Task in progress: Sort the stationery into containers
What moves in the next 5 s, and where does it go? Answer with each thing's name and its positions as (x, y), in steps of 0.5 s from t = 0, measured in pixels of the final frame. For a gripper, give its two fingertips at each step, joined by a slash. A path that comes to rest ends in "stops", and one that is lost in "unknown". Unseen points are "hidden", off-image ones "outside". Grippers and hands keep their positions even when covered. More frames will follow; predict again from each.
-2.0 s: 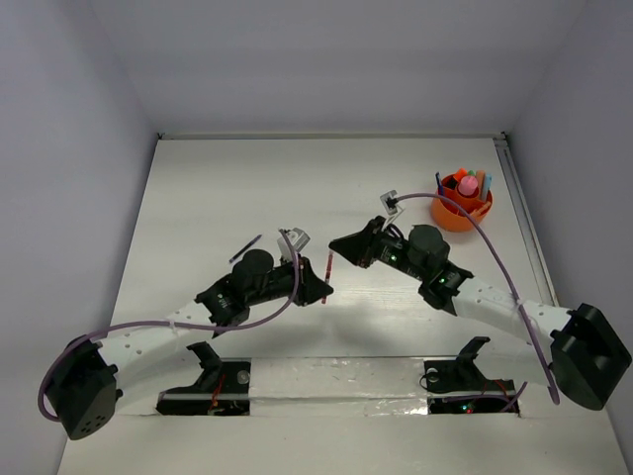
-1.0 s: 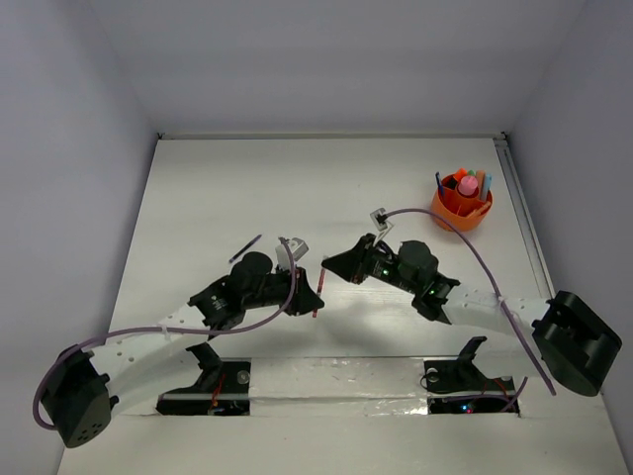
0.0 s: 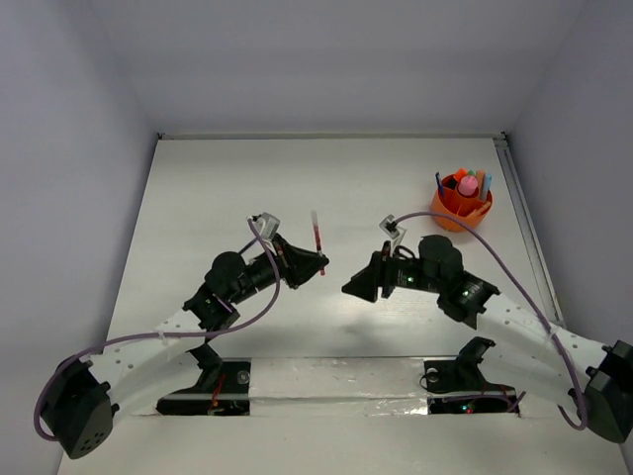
red pen: (318, 246) (328, 258) (331, 261) (338, 252) (355, 227) hidden hidden hidden (440, 191) stops
clear pen cap: (314, 217) (327, 228) (330, 232) (338, 224) (360, 200) hidden hidden hidden (437, 178) stops
robot's left gripper: (326, 257)/(327, 258) (335, 270)/(336, 271) (339, 272)/(340, 274) (338, 271)/(339, 272) (312, 252)/(331, 272) (302, 260)/(323, 279) (303, 261)/(323, 280) (303, 261)/(324, 280) (292, 254)/(317, 266) (260, 230)/(278, 227) (230, 240)/(252, 242)
robot's right gripper: (341, 289)/(349, 280) (332, 259)/(341, 246) (326, 252)/(329, 247) (326, 246)/(326, 246) (386, 191)/(387, 191) (466, 171)/(468, 171) (450, 174)/(452, 174) (437, 182)/(454, 182) (408, 173)/(437, 175) (363, 227)/(370, 226) (372, 239)/(380, 238)

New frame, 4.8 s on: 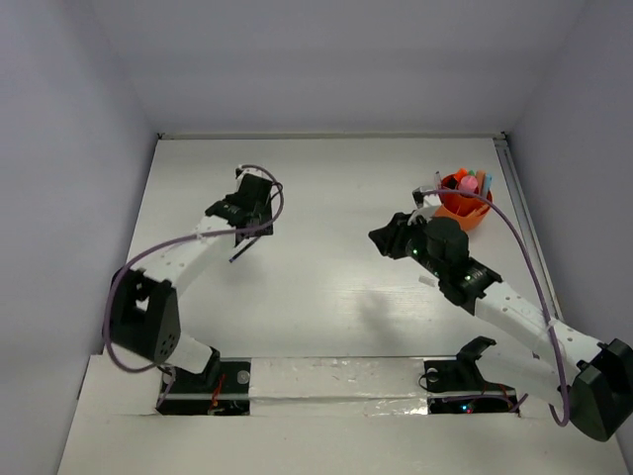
purple pen: (245, 248) (245, 248) (246, 250) (279, 254) (328, 253) (333, 253) stops
clear pen cap: (426, 281) (426, 281) (426, 281) (426, 281) (426, 281) (426, 281) (426, 281) (427, 282) (415, 274) (399, 256) (402, 248)
robot's left gripper: (244, 229)/(261, 228) (238, 246)/(258, 250) (244, 250)/(249, 251) (266, 257)/(267, 257) (335, 255)/(336, 256) (338, 250)/(339, 251) (335, 249)/(337, 250) stops
robot's right gripper: (368, 232)/(376, 231) (374, 239)/(382, 237) (375, 240)/(383, 238) (379, 243)/(392, 242) (402, 264)/(413, 266) (420, 272)/(442, 281) (413, 263)/(438, 267) (417, 283)/(440, 288) (414, 278)/(428, 282) (364, 242)/(380, 246) (380, 242)/(400, 248)

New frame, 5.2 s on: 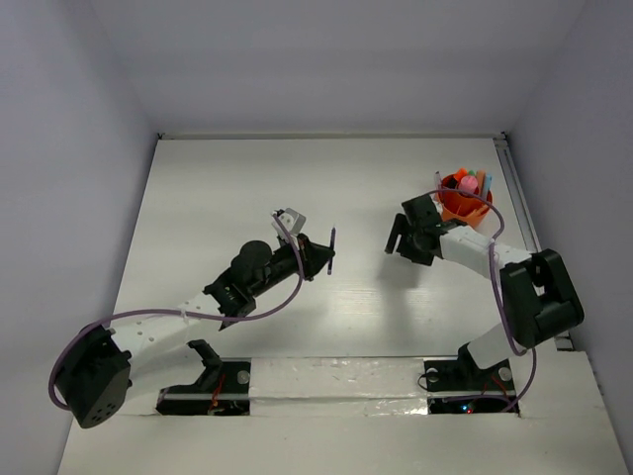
purple pen: (331, 250) (331, 251) (332, 252) (333, 253) (335, 256) (339, 261) (336, 257) (334, 252) stops
clear pen cap: hidden (399, 248) (399, 246) (401, 246) (398, 246) (365, 229) (334, 223) (336, 221) (332, 226) (333, 225) (338, 216)
robot's left gripper: (332, 249)/(333, 250) (332, 251)/(334, 252) (332, 251)/(334, 252) (332, 251)/(334, 252) (335, 256)/(336, 256) (341, 260)/(342, 261) (334, 256)/(336, 257) (334, 252)/(335, 253) stops
robot's right gripper: (389, 250)/(413, 259) (394, 244)/(405, 248) (395, 241)/(404, 244) (399, 243)/(404, 243) (395, 241)/(399, 241) (360, 218)/(364, 219) (334, 210)/(338, 209) (337, 209)/(340, 209) (332, 215)/(335, 215) (334, 213)/(337, 213) (340, 205)/(343, 204)

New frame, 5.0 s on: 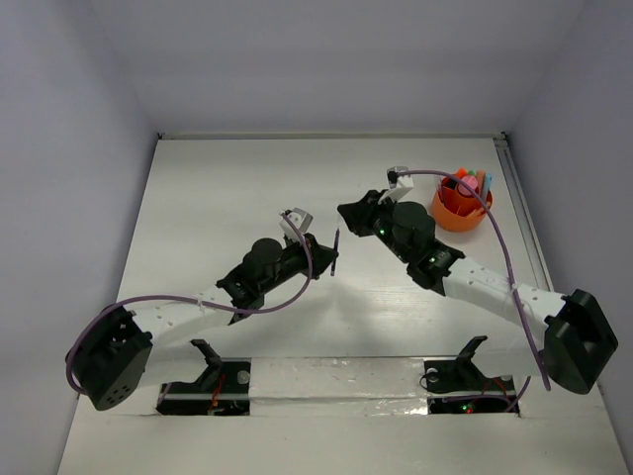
purple pen: (335, 251) (335, 252) (335, 253) (336, 259) (337, 270) (336, 275) (338, 275) (341, 271) (334, 239) (332, 235) (337, 248)
clear pen cap: (338, 216) (337, 220) (337, 227) (337, 235) (339, 245) (342, 248) (341, 246) (342, 241) (329, 210) (326, 208) (333, 221)
robot's left gripper: (335, 251)/(337, 252) (335, 250)/(336, 251) (334, 251)/(336, 252) (336, 256)/(337, 256) (337, 266)/(338, 267) (336, 271)/(337, 271) (337, 271)/(338, 272) (342, 264)/(343, 265) (332, 221)/(333, 221) (332, 242)/(333, 242) (338, 252)/(339, 253)
robot's right gripper: (340, 205)/(343, 204) (337, 208)/(340, 208) (337, 218)/(340, 217) (332, 228)/(335, 227) (335, 242)/(338, 241) (338, 249)/(341, 249) (338, 253)/(340, 253) (340, 251)/(342, 250) (342, 304)/(348, 300) (346, 251)/(360, 239) (328, 252)/(336, 243)

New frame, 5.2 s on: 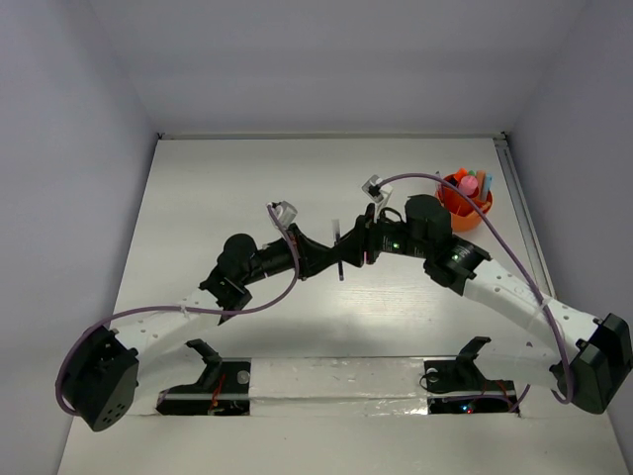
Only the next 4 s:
purple pen: (338, 253) (341, 251) (353, 237) (365, 224) hidden hidden hidden hidden (444, 194)
clear pen cap: (335, 226) (333, 226) (352, 208) (397, 185) hidden hidden hidden hidden (442, 183)
robot's left gripper: (340, 254)/(341, 255) (341, 255)/(342, 256) (336, 249)/(339, 253) (324, 242)/(337, 256) (311, 242)/(334, 260) (310, 240)/(333, 258) (310, 240)/(332, 259) (303, 236)/(328, 254) (274, 214)/(296, 234)
robot's right gripper: (327, 249)/(334, 242) (330, 247)/(334, 242) (347, 224)/(347, 224) (406, 187)/(406, 187) (454, 165)/(454, 165) (450, 166)/(450, 166) (442, 178)/(456, 178) (447, 165)/(484, 173) (475, 194)/(505, 189)

